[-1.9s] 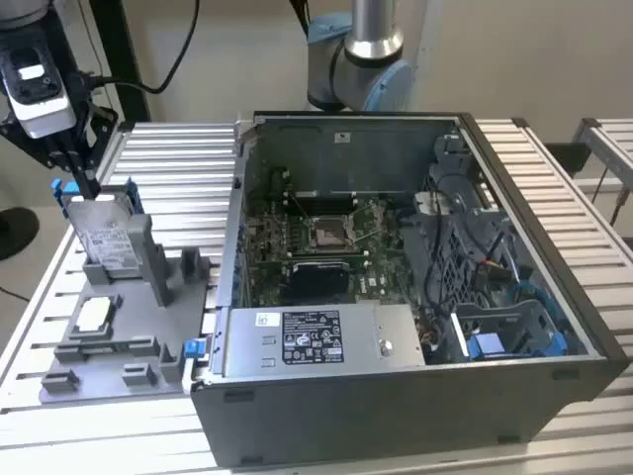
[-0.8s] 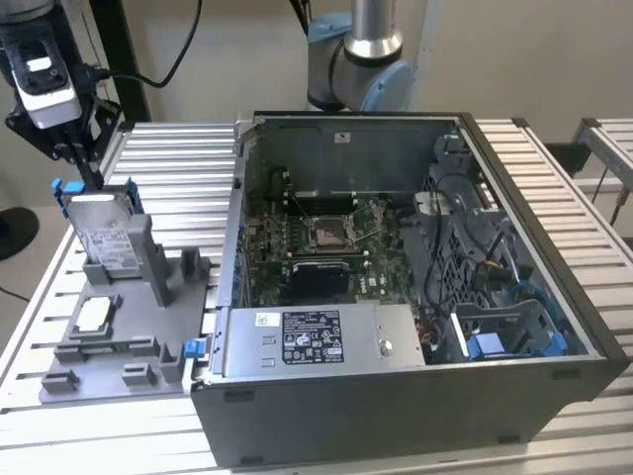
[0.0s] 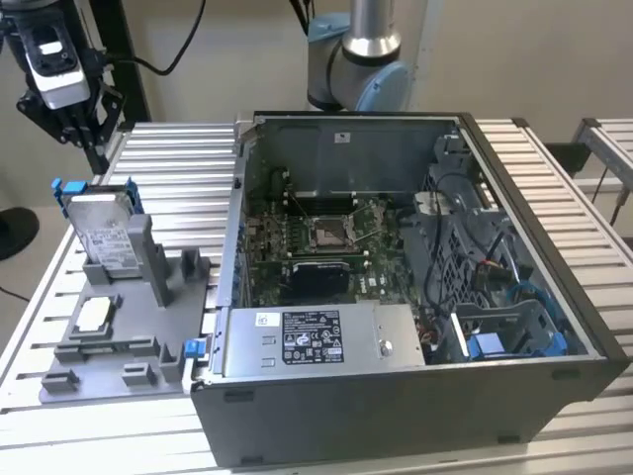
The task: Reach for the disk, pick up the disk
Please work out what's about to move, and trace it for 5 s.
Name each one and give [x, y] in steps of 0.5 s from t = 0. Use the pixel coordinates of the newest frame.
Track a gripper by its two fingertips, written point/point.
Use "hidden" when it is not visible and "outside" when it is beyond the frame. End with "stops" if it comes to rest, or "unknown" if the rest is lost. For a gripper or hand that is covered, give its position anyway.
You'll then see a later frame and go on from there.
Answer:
gripper: [56, 191]/[56, 191] [34, 190]/[34, 190] [15, 192]/[15, 192] [9, 194]/[9, 194] [9, 196]/[9, 196] stops

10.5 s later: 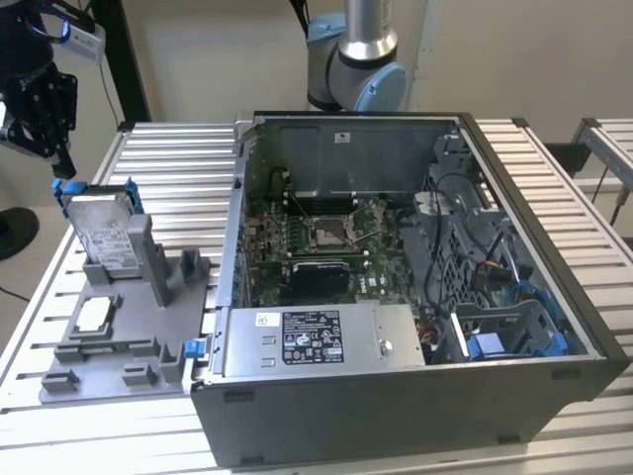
gripper: outside [6, 201]/[6, 201] [8, 201]/[8, 201] [12, 161]/outside [12, 161]/outside [12, 161]/outside [12, 161]/outside [16, 161]/[1, 223] [13, 164]/[1, 226] [12, 167]/[4, 229] [11, 172]/[5, 234]

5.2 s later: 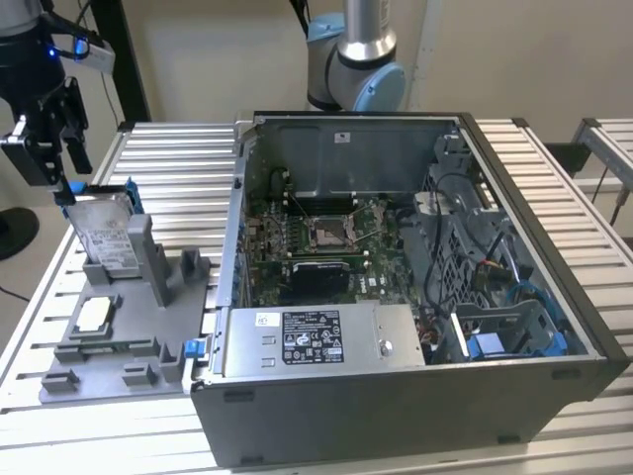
gripper: [12, 175]/[6, 238] [14, 182]/[10, 245] [17, 189]/[14, 251] [19, 195]/[17, 256] [21, 201]/[19, 262] [23, 206]/[22, 267] [26, 212]/[25, 272] [28, 216]/[27, 276] [28, 216]/[27, 276] [29, 218]/[29, 278] [33, 254]/[33, 254]

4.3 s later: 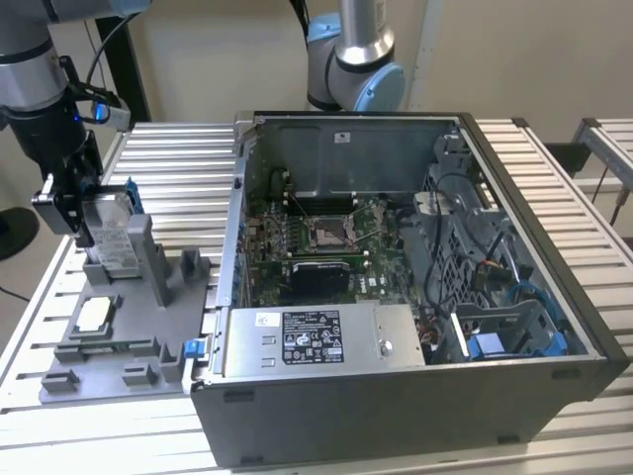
hard disk in blue caddy: [105, 230] [105, 230] [106, 230] [106, 229] [106, 229] [107, 229] [107, 225] [106, 221] [106, 218] [104, 213] [102, 209]
gripper: [29, 218]/[29, 278] [29, 218]/[29, 278] [33, 254]/[33, 254] [33, 254]/[33, 254] [33, 254]/[33, 254] [33, 254]/[33, 254] [33, 254]/[33, 254] [31, 250]/[31, 250] [27, 244]/[27, 244] [25, 239]/[25, 239] [22, 235]/[22, 235]

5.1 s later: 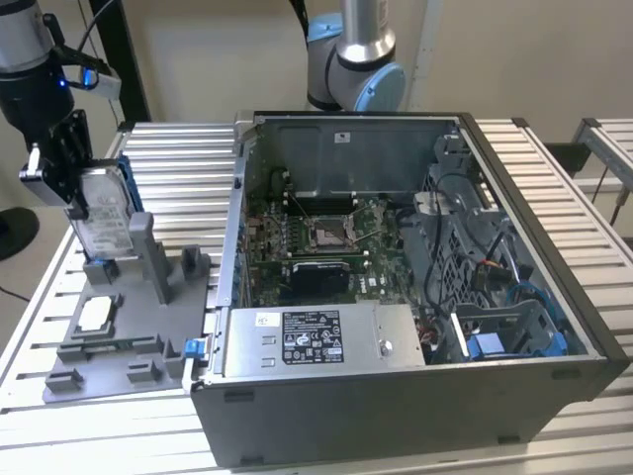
hard disk in blue caddy: [102, 208] [100, 203] [99, 198] [98, 194] [97, 189] [95, 185] [94, 180] [93, 175] [89, 166] [85, 151] [78, 131]
gripper: [22, 234]/[22, 234] [19, 228]/[19, 228] [17, 224]/[17, 224] [15, 220]/[15, 220] [13, 217]/[13, 217] [11, 213]/[11, 213] [9, 209]/[9, 209] [5, 203]/[5, 203] outside outside outside

